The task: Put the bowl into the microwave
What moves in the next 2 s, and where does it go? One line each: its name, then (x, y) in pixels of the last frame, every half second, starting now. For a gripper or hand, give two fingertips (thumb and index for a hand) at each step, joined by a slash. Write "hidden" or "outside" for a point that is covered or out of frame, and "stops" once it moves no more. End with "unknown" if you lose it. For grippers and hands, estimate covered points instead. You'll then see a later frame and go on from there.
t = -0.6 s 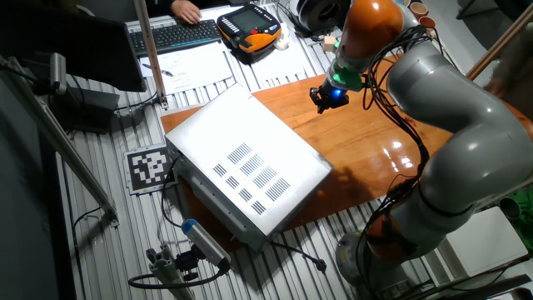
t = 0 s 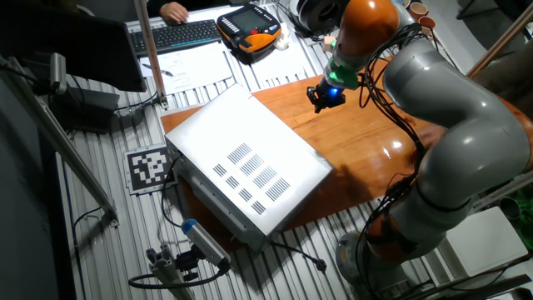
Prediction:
middle human hand: outside (358, 189)/(341, 198) (341, 190)/(326, 198) (317, 191)/(306, 197) (316, 192)/(306, 197)
human hand on the right: (416, 137)/(417, 145) (390, 151)/(391, 159) (382, 154)/(383, 163) (386, 152)/(387, 162) (386, 152)/(387, 162)
gripper: (316, 111)/(316, 111) (314, 111)/(314, 111) (314, 111)/(314, 111) (321, 108)/(321, 108) (326, 102)/(326, 102)

